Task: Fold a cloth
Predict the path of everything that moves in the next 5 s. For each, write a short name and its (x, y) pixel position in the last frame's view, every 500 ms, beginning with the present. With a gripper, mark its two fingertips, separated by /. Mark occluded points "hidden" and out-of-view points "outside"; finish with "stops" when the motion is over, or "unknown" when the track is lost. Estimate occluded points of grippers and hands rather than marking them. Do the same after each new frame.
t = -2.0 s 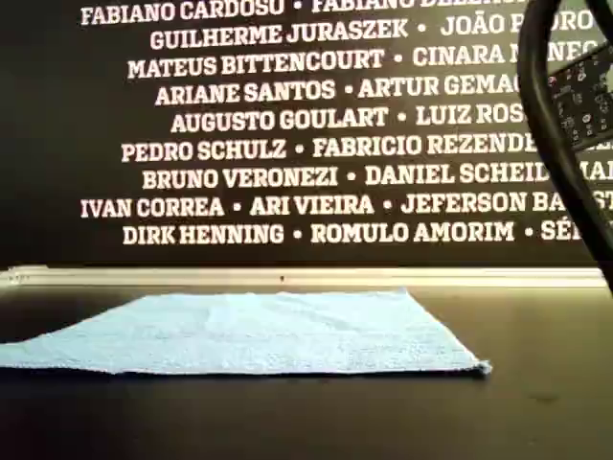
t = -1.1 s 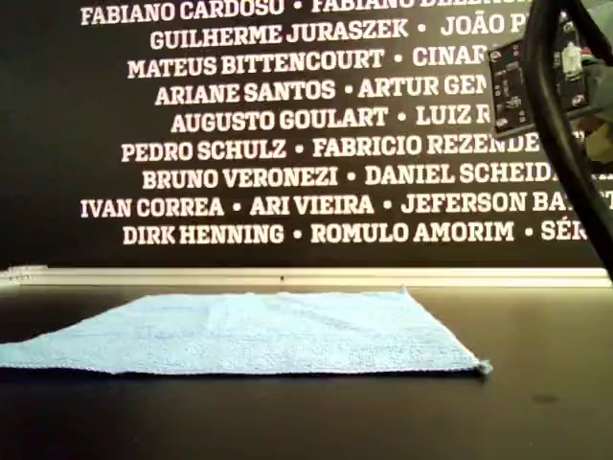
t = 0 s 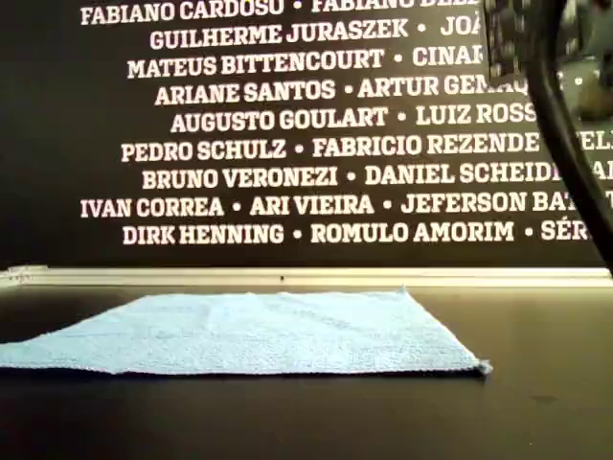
light blue cloth: (253, 336) (253, 336) (253, 336) (253, 336) (253, 336) (252, 336) (250, 335) (250, 334) (248, 334) (245, 331) (241, 326)
left gripper: outside outside outside outside outside outside (53, 319)/(5, 362) (38, 330)/(7, 364) (24, 343)/(9, 363) (14, 335)/(5, 350) (5, 323)/(0, 334)
right gripper: (580, 109)/(603, 125) (550, 247)/(569, 258) (482, 315)/(502, 360) (474, 339)/(494, 380) (444, 338)/(465, 377) (432, 333)/(453, 371) (426, 329)/(447, 366) (431, 340)/(445, 365) (437, 346)/(446, 364) (448, 335)/(454, 353) (460, 321)/(465, 338)

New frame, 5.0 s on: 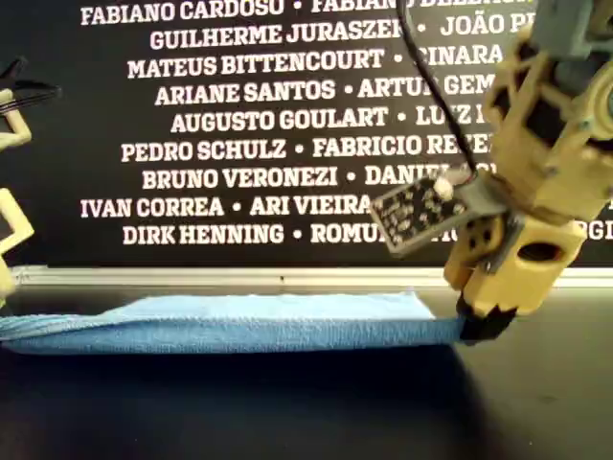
light blue cloth: (241, 326) (255, 312) (269, 298) (279, 287) (278, 291) (273, 288) (270, 291) (268, 297) (266, 303) stops
left gripper: (5, 323)/(0, 334) (24, 299)/(18, 311) (44, 275)/(37, 287) (65, 256)/(58, 267) (94, 256)/(87, 267) (115, 250)/(108, 260) (135, 254)/(128, 262) (145, 268)/(137, 276) (148, 283)/(141, 290) (150, 283)/(143, 290) (152, 273)/(143, 286)
right gripper: (460, 321)/(465, 338) (457, 284)/(463, 298) (454, 247)/(462, 258) (449, 221)/(458, 229) (436, 236)/(444, 243) (424, 238)/(432, 244) (418, 241)/(425, 247) (412, 252)/(420, 258) (408, 268)/(416, 275) (406, 252)/(413, 259) (408, 251)/(419, 260)

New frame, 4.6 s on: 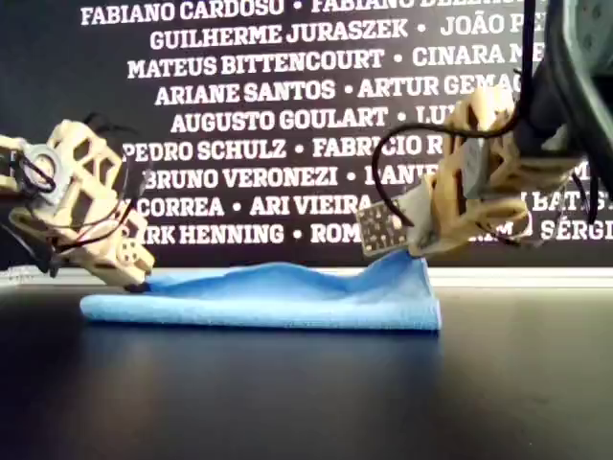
light blue cloth: (270, 299) (266, 305) (262, 310) stops
left gripper: (150, 283)/(144, 290) (153, 271)/(143, 285) (149, 236)/(135, 254) (123, 134)/(106, 149) outside outside outside outside outside outside (63, 283)/(34, 344)
right gripper: (405, 248)/(413, 256) (409, 252)/(421, 261) (420, 233)/(434, 244) (450, 144)/(464, 157) outside outside (574, 160)/(584, 169) (539, 164)/(549, 173) (511, 207)/(521, 218) (486, 270)/(493, 285) (449, 289)/(458, 312)

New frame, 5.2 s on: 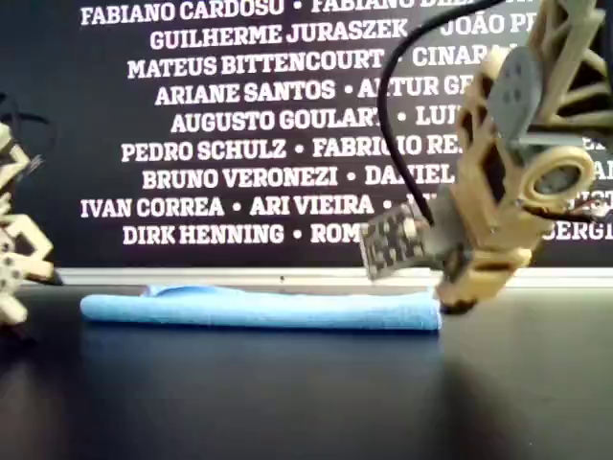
light blue cloth: (262, 310) (262, 310) (262, 310) (262, 310) (262, 310) (262, 310) (261, 310) (257, 311) (254, 311) (246, 310) (240, 308)
left gripper: (63, 283)/(34, 344) (79, 280)/(52, 338) (95, 277)/(71, 332) (110, 274)/(89, 328) (122, 271)/(103, 324) (121, 288)/(108, 322) (111, 309)/(103, 322) (102, 312)/(94, 325) (92, 314)/(84, 328) (66, 305)/(59, 321) (35, 288)/(30, 306)
right gripper: (433, 286)/(444, 312) (424, 292)/(442, 325) (414, 297)/(436, 334) (404, 294)/(425, 334) (401, 294)/(421, 333) (408, 306)/(421, 333) (415, 315)/(422, 329) (417, 309)/(423, 321) (419, 303)/(424, 312) (428, 294)/(435, 306) (439, 292)/(446, 306)

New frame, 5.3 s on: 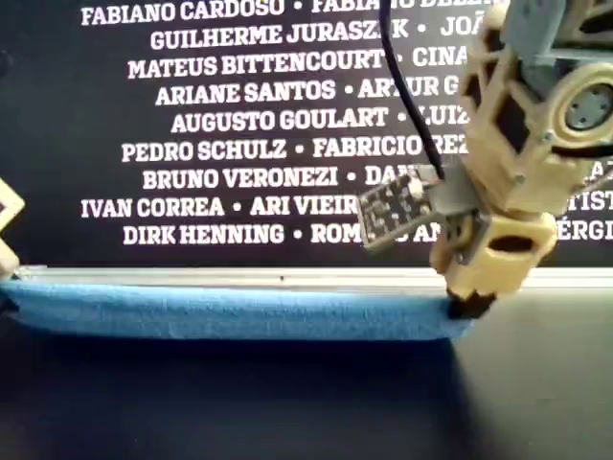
light blue cloth: (238, 313) (237, 321) (236, 329) (242, 341) (251, 349) (254, 351) stops
right gripper: (447, 303)/(454, 317) (454, 306)/(460, 321) (460, 310)/(467, 325) (467, 307)/(476, 328) (473, 292)/(484, 322) (486, 268)/(498, 294) (531, 222)/(542, 236) (577, 176)/(590, 188) (581, 177)/(598, 191) (565, 221)/(588, 249) (545, 329)/(570, 382)

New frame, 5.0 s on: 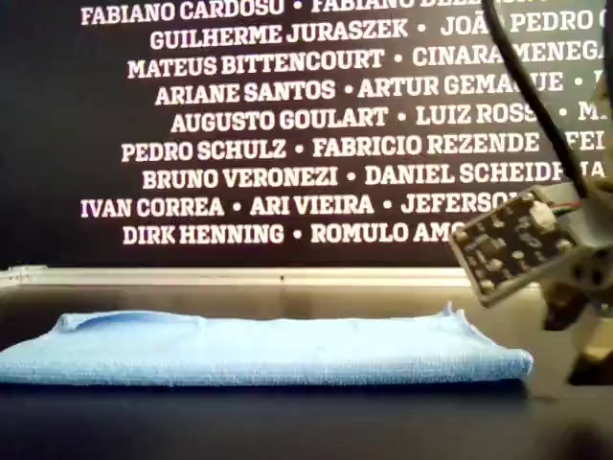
light blue cloth: (257, 352) (257, 352) (257, 352) (257, 352) (257, 352) (257, 352) (257, 352) (252, 344) (218, 328) (176, 327) (142, 322)
right gripper: (545, 329)/(570, 382) (500, 323)/(528, 385) (471, 330)/(502, 389) (465, 334)/(496, 386) (471, 348)/(496, 385) (476, 354)/(496, 385) (482, 363)/(495, 384) (455, 300)/(466, 313) (304, 217)/(315, 227) (167, 217)/(178, 227) (61, 204)/(75, 217)

